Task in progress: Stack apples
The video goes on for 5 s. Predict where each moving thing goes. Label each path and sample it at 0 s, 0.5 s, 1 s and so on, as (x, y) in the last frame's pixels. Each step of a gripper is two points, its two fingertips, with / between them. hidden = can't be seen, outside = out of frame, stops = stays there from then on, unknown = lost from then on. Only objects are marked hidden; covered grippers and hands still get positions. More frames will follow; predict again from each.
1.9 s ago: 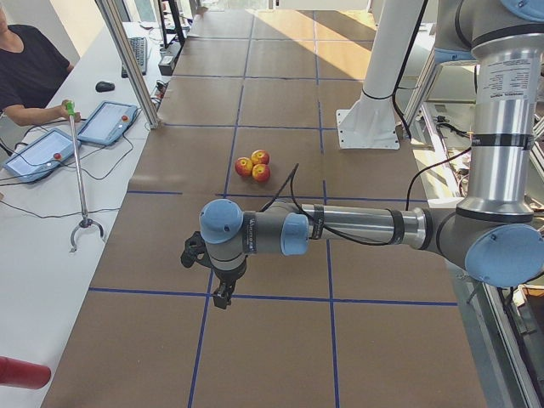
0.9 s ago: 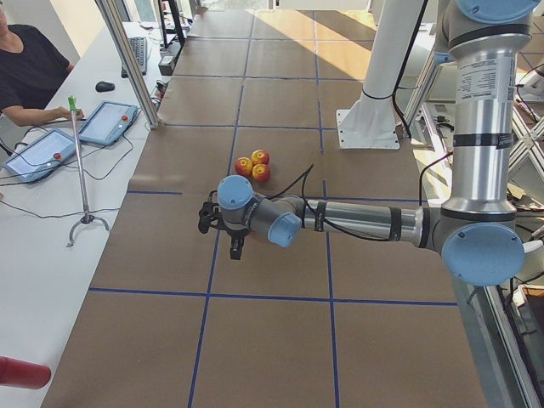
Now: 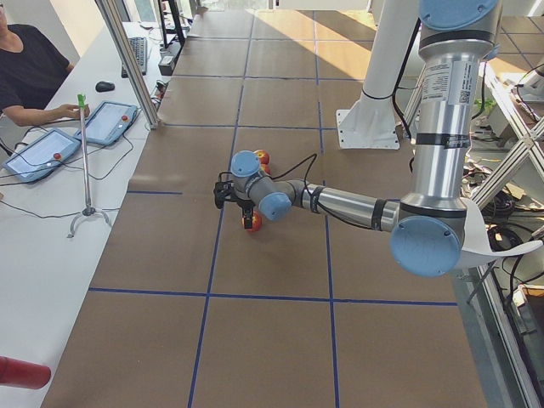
red-yellow apple: (252, 222) (252, 222) (252, 222) (251, 210) (250, 193) (248, 177) (252, 167) (256, 159) stops
robot's left gripper: (248, 227)/(248, 205) (249, 230)/(249, 209) (253, 231)/(253, 210) (253, 232)/(253, 213) (252, 223)/(252, 207) (251, 190)/(250, 175) (259, 167)/(256, 153) (261, 164)/(258, 151) (261, 164)/(258, 150) stops

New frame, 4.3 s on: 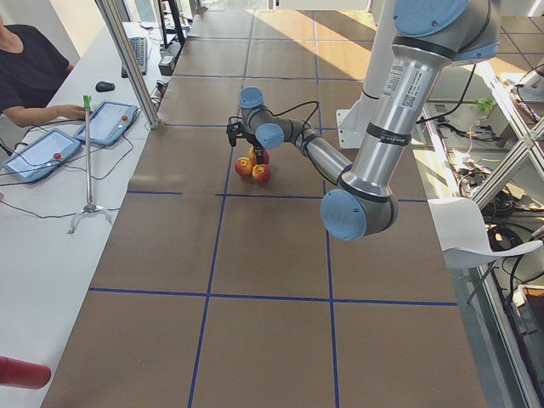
robot's left gripper: (260, 164)/(258, 151) (258, 165)/(255, 151) (256, 164)/(254, 151) (256, 165)/(254, 152) (256, 166)/(254, 151) (255, 166)/(252, 148) (234, 170)/(235, 152) (209, 206)/(217, 185) (196, 262)/(210, 236) (205, 312)/(219, 279) (231, 320)/(239, 284)

